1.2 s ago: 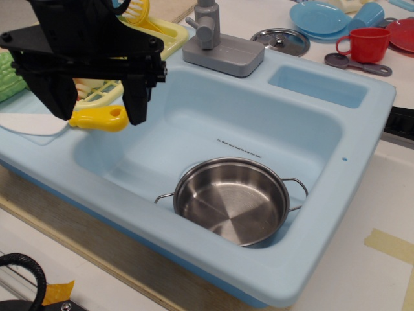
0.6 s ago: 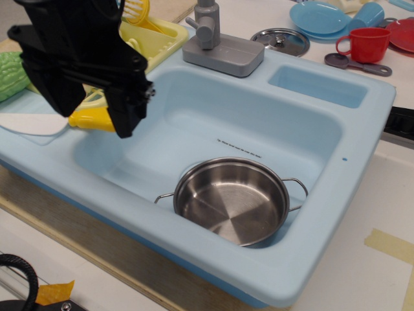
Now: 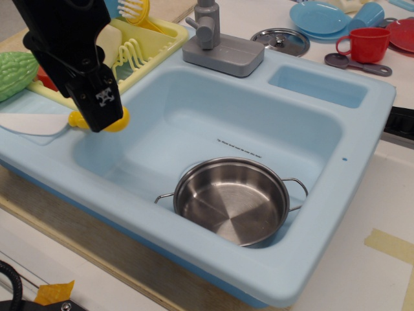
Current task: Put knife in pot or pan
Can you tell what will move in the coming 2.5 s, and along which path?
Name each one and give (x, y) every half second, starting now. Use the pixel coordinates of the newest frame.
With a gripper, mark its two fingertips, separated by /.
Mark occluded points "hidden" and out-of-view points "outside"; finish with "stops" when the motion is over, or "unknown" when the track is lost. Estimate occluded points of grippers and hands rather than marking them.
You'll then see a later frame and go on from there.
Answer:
toy knife with yellow handle: (59, 122) (60, 123) (63, 126) (66, 130) (100, 117) (146, 122)
black robot gripper: (82, 104)/(106, 126) (85, 105)/(106, 126) (93, 111)/(110, 127) (100, 116)/(114, 128) (137, 103)/(151, 114) (187, 107)/(201, 119)

